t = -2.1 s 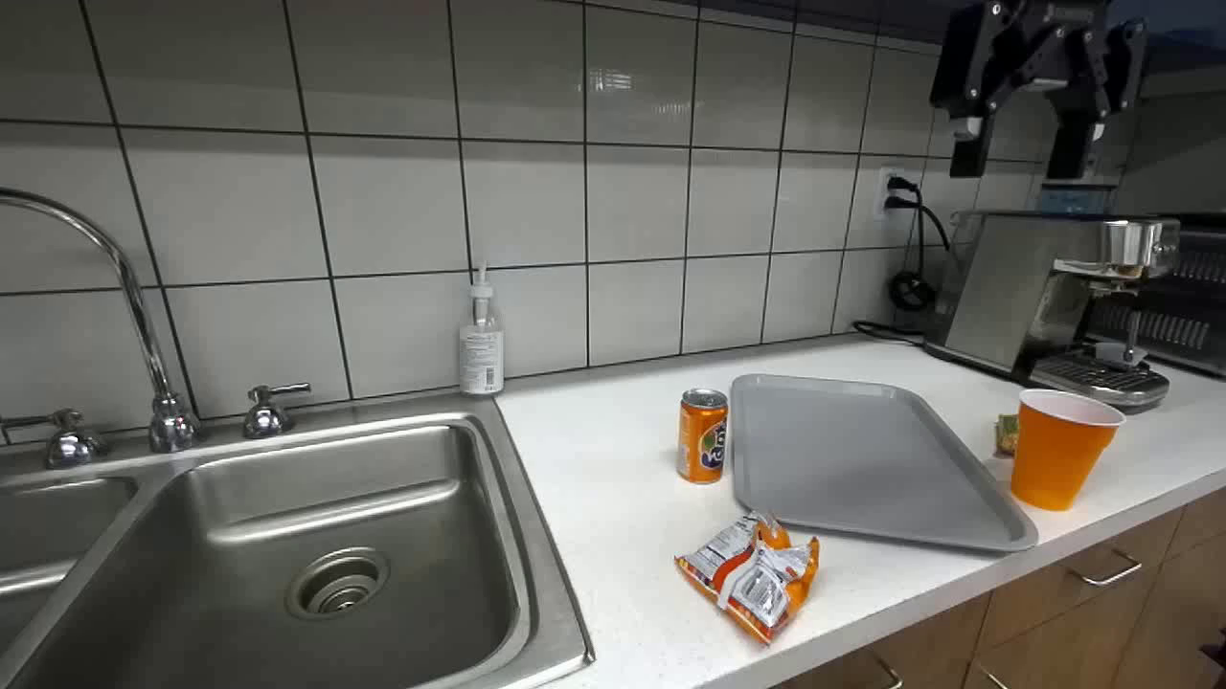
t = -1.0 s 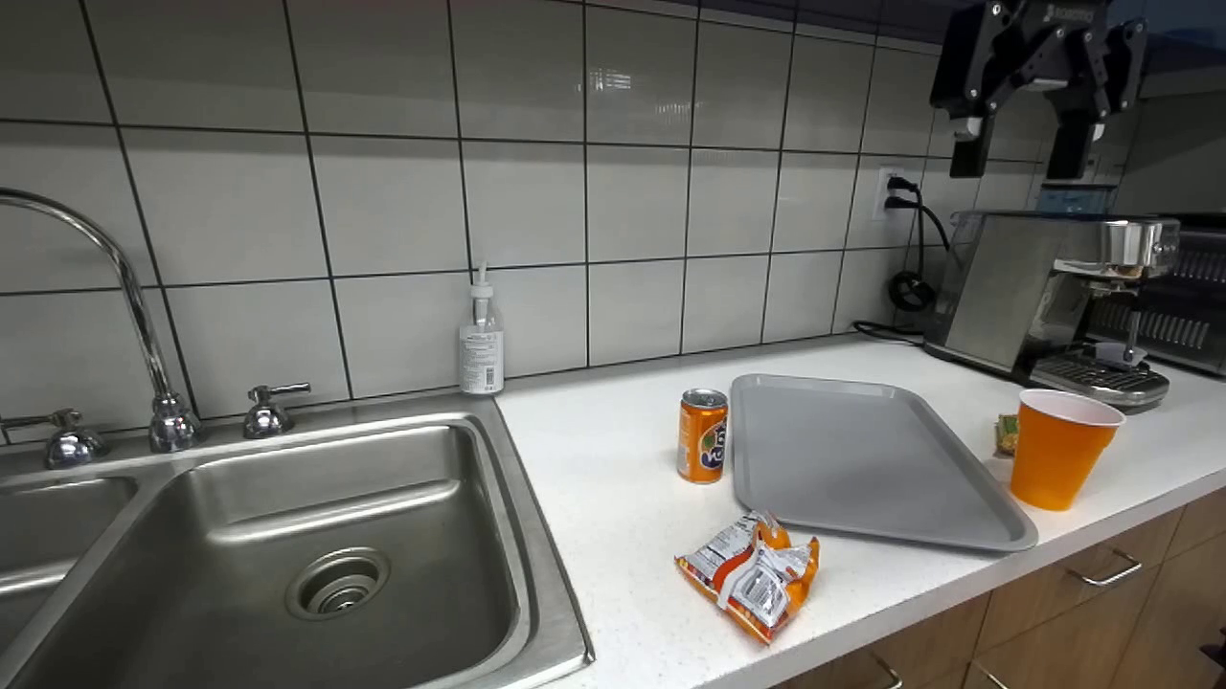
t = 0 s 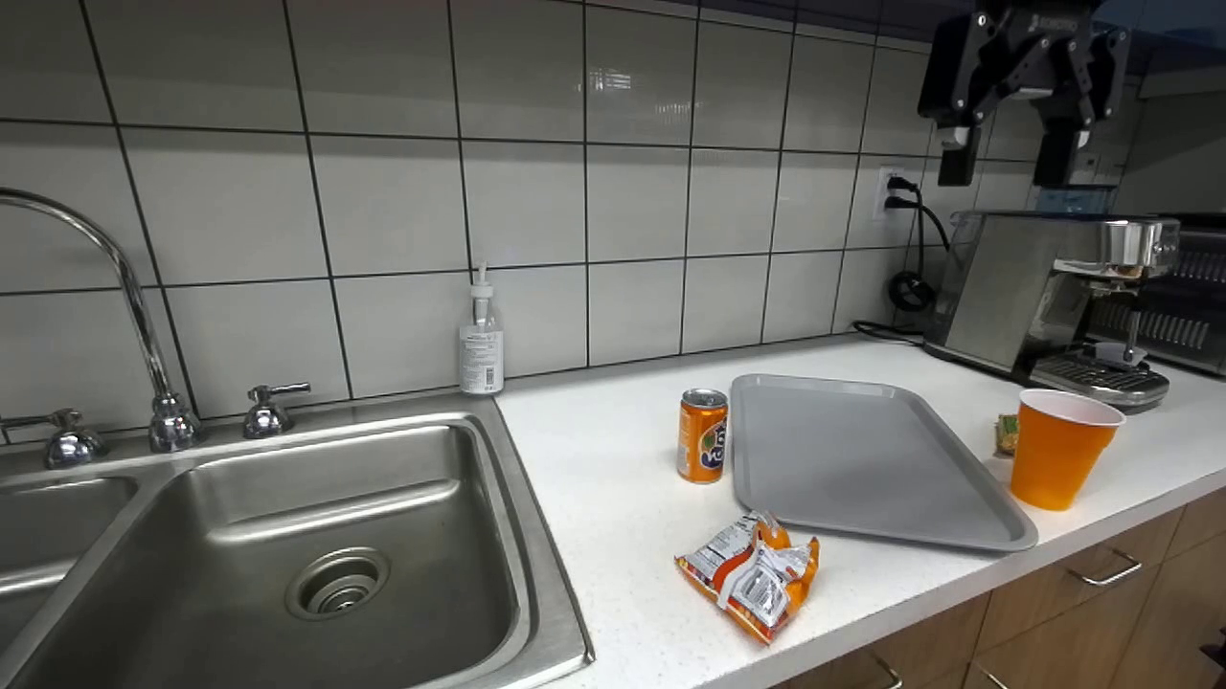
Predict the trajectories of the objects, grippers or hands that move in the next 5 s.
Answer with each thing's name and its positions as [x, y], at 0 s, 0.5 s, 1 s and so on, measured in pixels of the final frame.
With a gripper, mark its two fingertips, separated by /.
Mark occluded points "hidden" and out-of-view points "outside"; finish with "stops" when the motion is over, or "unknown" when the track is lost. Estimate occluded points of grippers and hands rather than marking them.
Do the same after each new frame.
gripper: [1043, 184]/[960, 186] [999, 211]/[919, 215] [951, 238]/[872, 245] [914, 262]/[835, 272] [875, 277]/[795, 286] [851, 286]/[770, 294] [834, 299]/[755, 306] [825, 311]/[747, 319] [825, 311]/[747, 319] [824, 313]/[747, 321] [804, 332]/[731, 340]

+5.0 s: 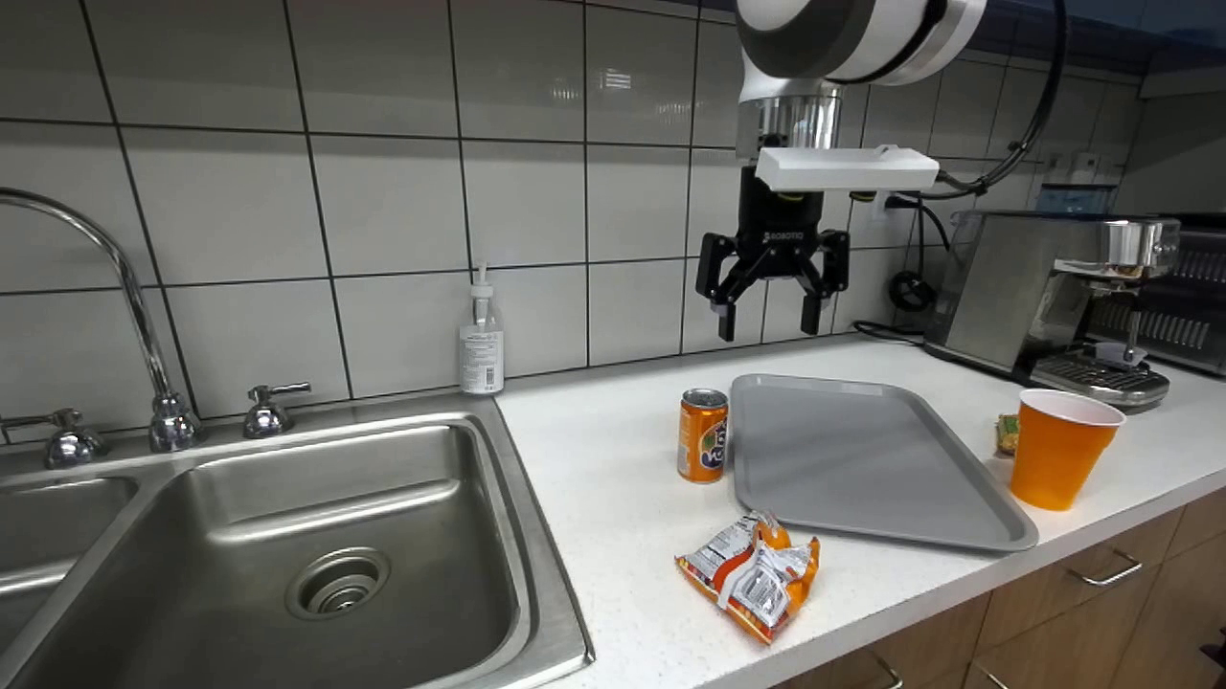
orange soda can: [703, 434] [703, 434] [703, 434] [703, 434] [703, 434] [703, 434] [703, 434] [703, 434] [701, 428] [699, 419] [700, 395]
gripper: [804, 332]/[731, 340] [780, 345]/[708, 354] [769, 351]/[702, 364] [763, 361]/[699, 375] [751, 375]/[689, 390] [740, 390]/[681, 410] [733, 399]/[674, 419] [727, 403]/[671, 422] [721, 409]/[682, 423] [717, 394]/[678, 407] [718, 373]/[680, 385]

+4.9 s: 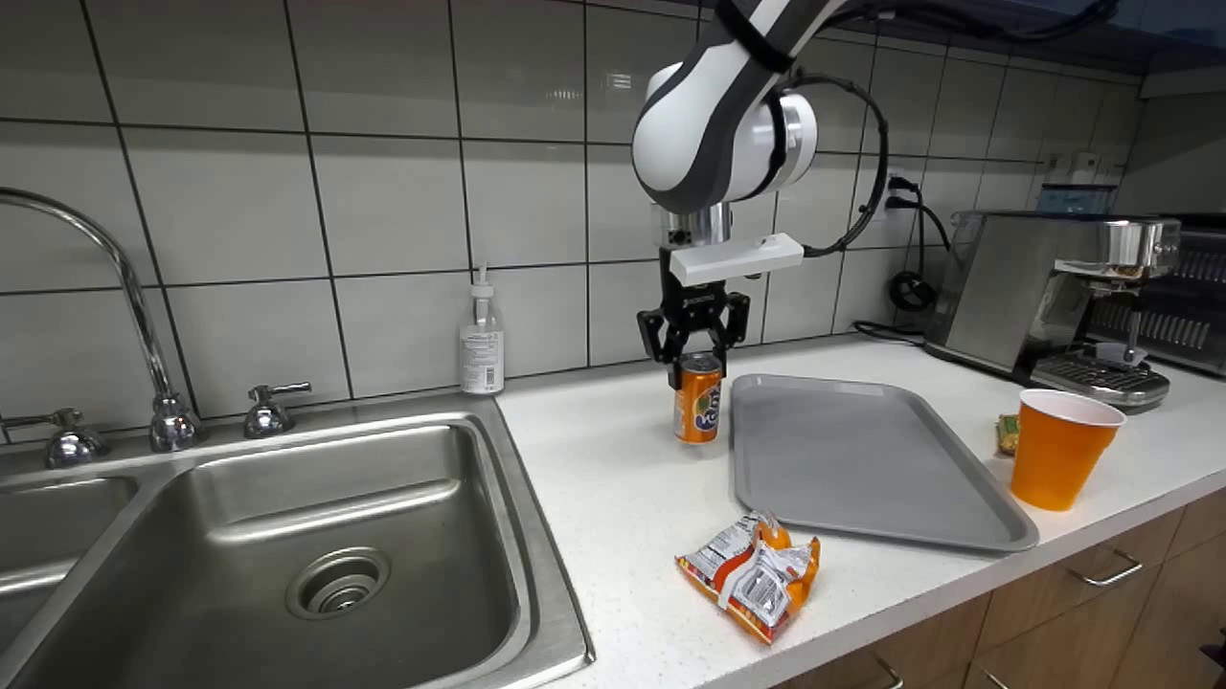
orange soda can: [697, 398] [719, 378] [750, 371] [776, 369] [791, 378] [794, 388] stops
gripper: [717, 376]/[678, 388] [738, 357]/[700, 367] [770, 348]/[731, 357] [797, 348]/[758, 356] [814, 359]/[773, 366] [814, 372]/[774, 380] [814, 348]/[755, 357] [799, 327]/[740, 335] [771, 321]/[711, 329] [757, 324]/[693, 334] [770, 328]/[701, 340]

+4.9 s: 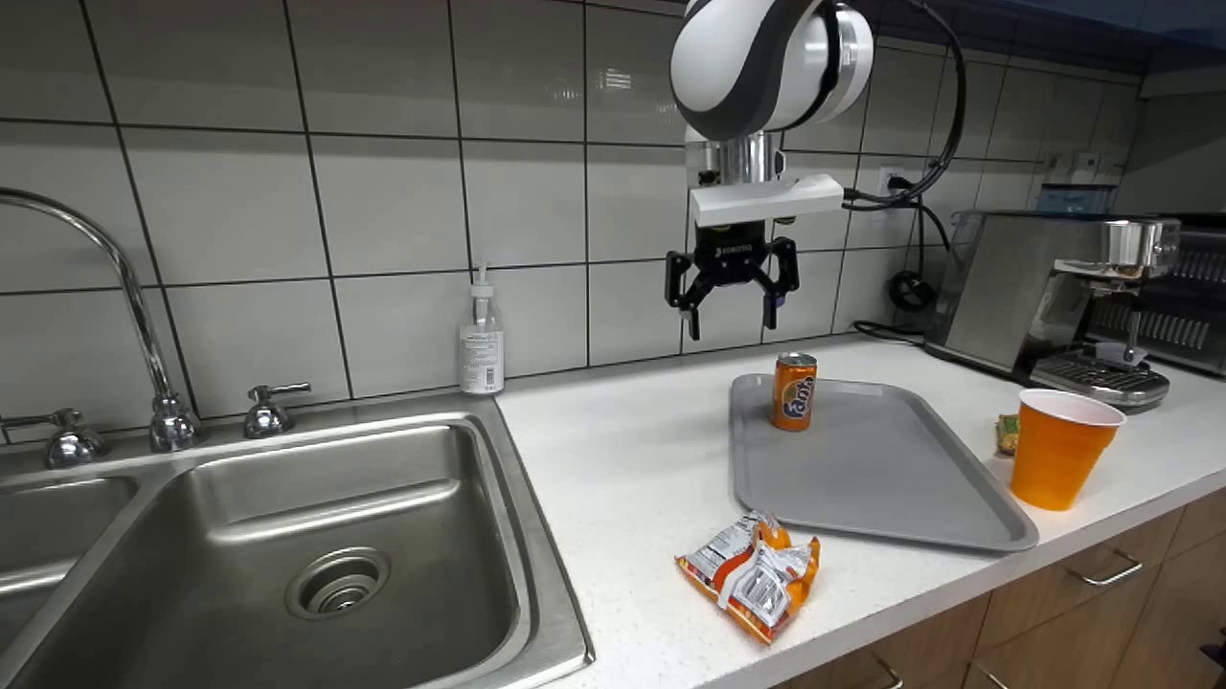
gripper: [766, 326]/[699, 338] [778, 336]/[706, 351] [779, 338]/[708, 353] [769, 332]/[700, 349] [758, 352]/[687, 370] [758, 377]/[684, 398] [770, 406]/[693, 431] [794, 432]/[716, 462] [812, 462]/[732, 498] [818, 482]/[738, 521] [824, 501]/[744, 542]

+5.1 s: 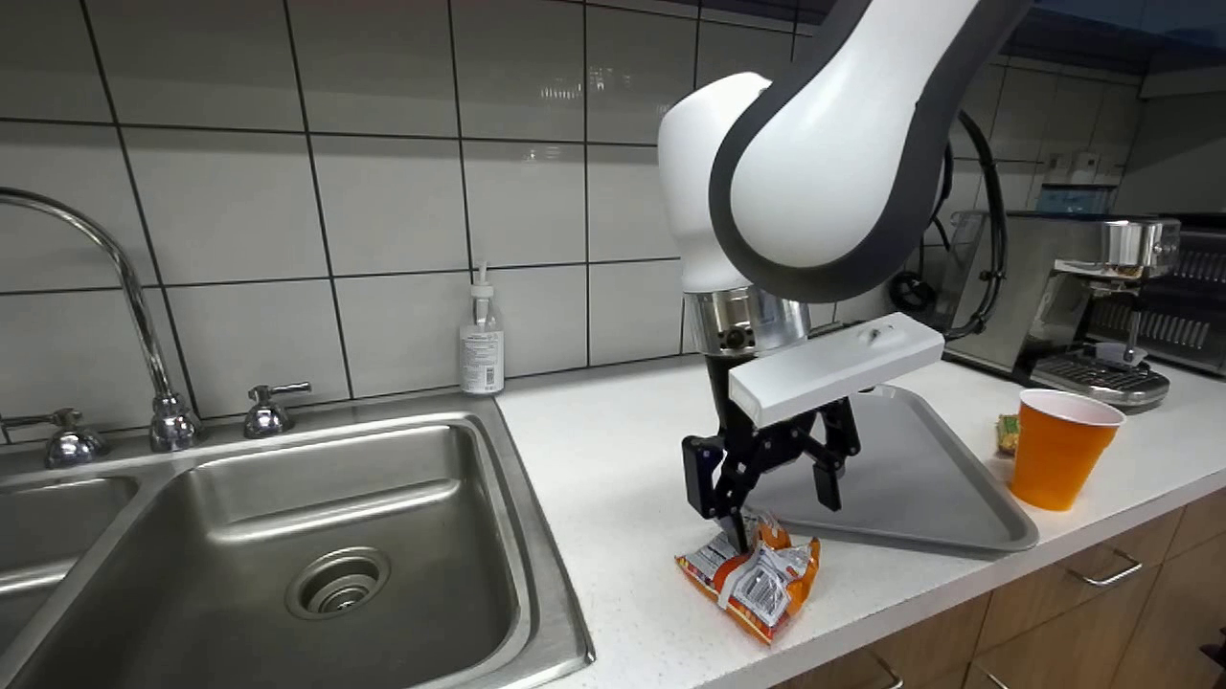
orange and silver snack bag: [751, 574] [751, 574] [752, 575] [752, 575] [741, 554] [731, 533] [732, 511] [752, 487] [772, 464] [785, 466] [782, 474]
gripper: [823, 503]/[744, 545] [818, 516]/[738, 556] [808, 520]/[728, 555] [782, 541]/[746, 557] [761, 549]/[761, 549] [744, 524]/[744, 524] [731, 481]/[730, 481] [746, 450]/[745, 450] [776, 437]/[776, 437] [791, 444]/[790, 444] [793, 448]/[783, 449]

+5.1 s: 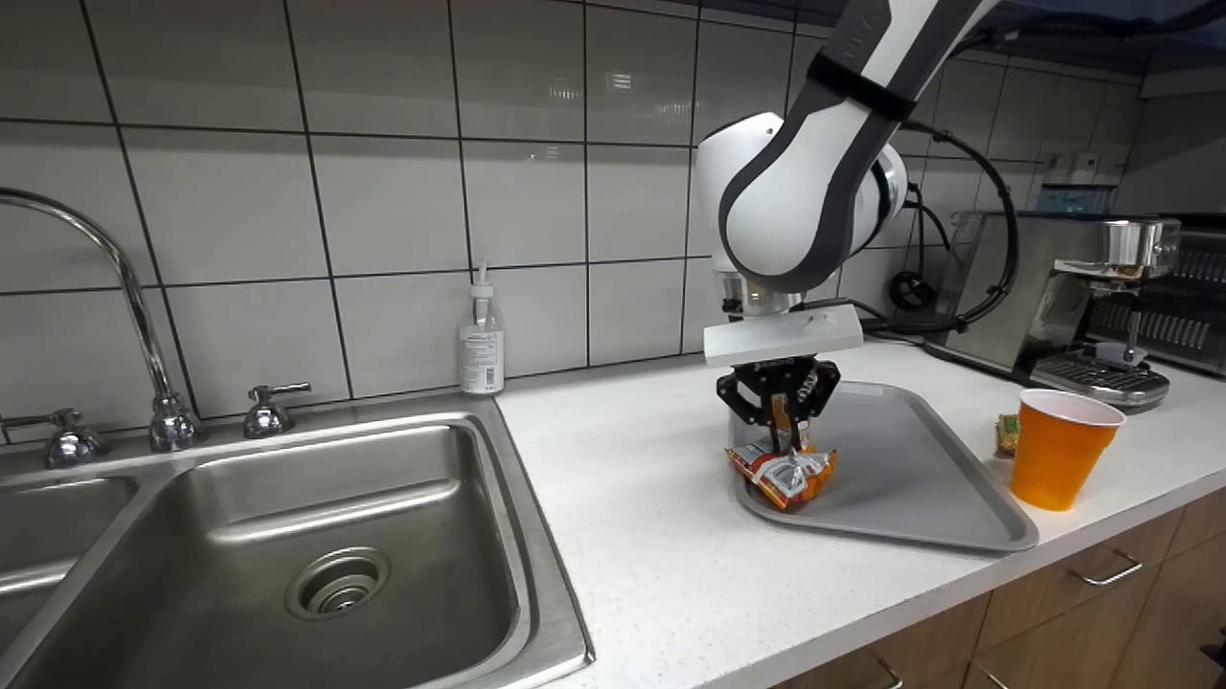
gripper: [795, 446]/[779, 448] [811, 421]/[752, 430] [830, 396]/[753, 406] [868, 382]/[786, 389] [929, 374]/[840, 378] [999, 368]/[902, 369] [1077, 372]/[969, 371] [1150, 373]/[1034, 371] [1168, 375]/[1050, 372] [1137, 378]/[1029, 376] [1098, 391]/[1000, 390]

